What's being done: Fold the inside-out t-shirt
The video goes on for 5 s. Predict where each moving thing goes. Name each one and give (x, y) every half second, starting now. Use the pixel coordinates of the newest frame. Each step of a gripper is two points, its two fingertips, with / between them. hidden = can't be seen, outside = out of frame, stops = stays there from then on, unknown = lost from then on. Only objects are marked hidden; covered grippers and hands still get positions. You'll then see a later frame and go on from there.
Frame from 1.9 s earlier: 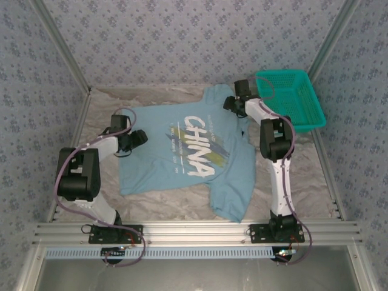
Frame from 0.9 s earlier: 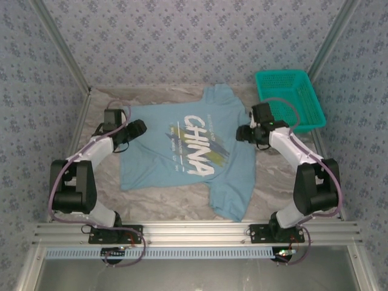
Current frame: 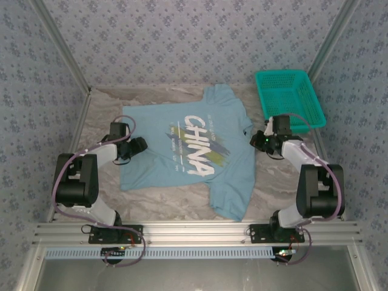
light blue t-shirt: (193, 148) (195, 148) (195, 148) (197, 142) (198, 139) stops
robot's left gripper: (133, 152)/(143, 146) (132, 151)/(143, 146) (133, 150)/(144, 144) (134, 147)/(146, 141) (128, 176)/(141, 170) (132, 191)/(141, 187) (137, 193)/(140, 191) (140, 189)/(140, 189) (142, 181)/(142, 181) (140, 174)/(140, 174) (136, 170)/(136, 170)
robot's right gripper: (251, 142)/(252, 142) (261, 149)/(270, 153) (240, 155)/(248, 157) (240, 132)/(248, 135) (234, 143)/(244, 144) (230, 148)/(241, 149) (232, 151)/(243, 152) (246, 167)/(258, 169) (248, 190)/(259, 194) (248, 195)/(257, 198) (250, 194)/(251, 194)

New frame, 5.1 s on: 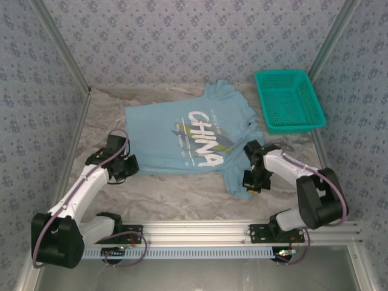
light blue t-shirt: (199, 136) (194, 121) (202, 119) (197, 139) (202, 137) (206, 134) (209, 133) (204, 144) stops
robot's left gripper: (134, 170)/(134, 170) (107, 137)/(107, 137) (62, 93)/(62, 93) (83, 70)/(83, 70) (123, 105)/(130, 101) (134, 113)/(143, 107) (155, 161)/(165, 156) (142, 179)/(153, 174) (138, 165)/(150, 160) (138, 148)/(149, 142) (131, 144)/(141, 138)
robot's right gripper: (251, 191)/(252, 192) (262, 128)/(263, 128) (350, 78)/(350, 78) (330, 45)/(330, 45) (237, 80)/(246, 79) (230, 114)/(241, 113) (242, 158)/(251, 158) (236, 184)/(244, 184) (232, 164)/(241, 165) (237, 148)/(246, 151) (244, 151)/(253, 154)

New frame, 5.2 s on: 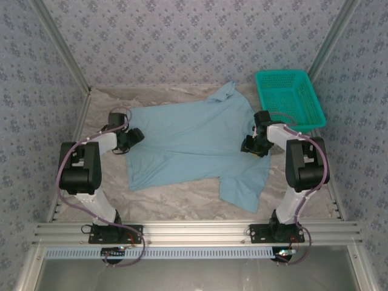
light blue t-shirt: (202, 145) (202, 145) (202, 145) (202, 142) (201, 138) (200, 134) stops
robot's left gripper: (130, 144)/(140, 137) (142, 155)/(154, 149) (135, 173)/(149, 167) (147, 163)/(159, 158) (144, 156)/(156, 151) (143, 141)/(155, 136) (138, 140)/(150, 134) (136, 147)/(149, 141) (130, 151)/(143, 145) (124, 175)/(136, 169) (128, 174)/(133, 171)
robot's right gripper: (245, 151)/(253, 154) (238, 157)/(248, 159) (246, 182)/(257, 183) (239, 177)/(250, 178) (234, 154)/(243, 157) (230, 143)/(240, 145) (243, 167)/(254, 168) (244, 192)/(252, 193) (249, 193)/(249, 193) (245, 186)/(245, 186) (245, 186)/(246, 186)

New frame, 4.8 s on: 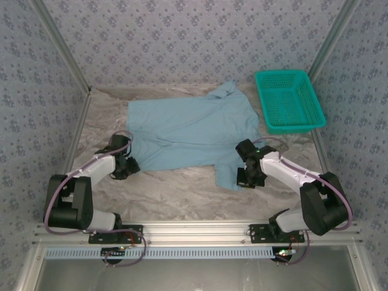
light blue t-shirt: (200, 133) (200, 134) (198, 138) (200, 142) (200, 138) (200, 131) (200, 128) (200, 127) (200, 127) (200, 127) (200, 134)
robot's left gripper: (127, 174)/(135, 170) (130, 173)/(131, 172) (131, 175)/(131, 175) (132, 179)/(132, 179) (132, 170)/(132, 170) (136, 145)/(136, 145) (134, 142)/(134, 142) (132, 143)/(132, 143) (129, 142)/(134, 138) (140, 143)/(148, 138) (142, 154)/(152, 149)
robot's right gripper: (245, 186)/(245, 186) (247, 184)/(247, 184) (259, 187)/(260, 188) (266, 193)/(266, 193) (262, 162)/(262, 162) (244, 120)/(244, 120) (239, 108)/(240, 108) (242, 109)/(243, 109) (232, 102)/(238, 105) (239, 128)/(246, 130) (248, 144)/(253, 145)

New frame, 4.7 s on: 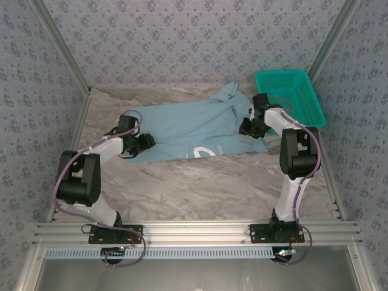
light blue t-shirt: (200, 127) (200, 140) (201, 145) (201, 145) (200, 145) (199, 144) stops
robot's left gripper: (143, 149)/(152, 143) (140, 163)/(149, 157) (137, 159)/(148, 153) (137, 153)/(147, 147) (134, 154)/(145, 148) (131, 158)/(142, 152) (128, 161)/(139, 155) stops
robot's right gripper: (242, 133)/(248, 135) (251, 153)/(256, 154) (237, 151)/(245, 152) (231, 154)/(236, 155) (230, 141)/(230, 142) (217, 125)/(219, 126) (219, 125)/(226, 126) (235, 127)/(239, 128) (231, 126)/(236, 127) (234, 125)/(235, 126) (239, 124)/(241, 124)

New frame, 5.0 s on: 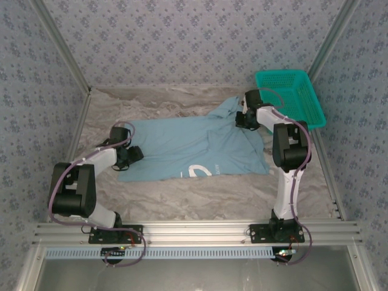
light blue t-shirt: (197, 145) (200, 150) (202, 155) (204, 159) stops
robot's left gripper: (127, 162)/(139, 156) (128, 161)/(139, 155) (133, 158)/(144, 152) (137, 173)/(149, 167) (137, 138)/(149, 131) (136, 141)/(148, 135) (134, 144)/(146, 138) (136, 145)/(148, 139) (136, 145)/(148, 139) (130, 139)/(141, 132) (134, 129)/(142, 124)
robot's right gripper: (239, 124)/(241, 124) (243, 124)/(250, 125) (242, 154)/(247, 155) (253, 174)/(260, 175) (242, 121)/(251, 123) (228, 125)/(235, 127) (216, 112)/(224, 113) (243, 116)/(250, 118) (245, 120)/(247, 120) (247, 115)/(248, 115) (247, 113)/(247, 113)

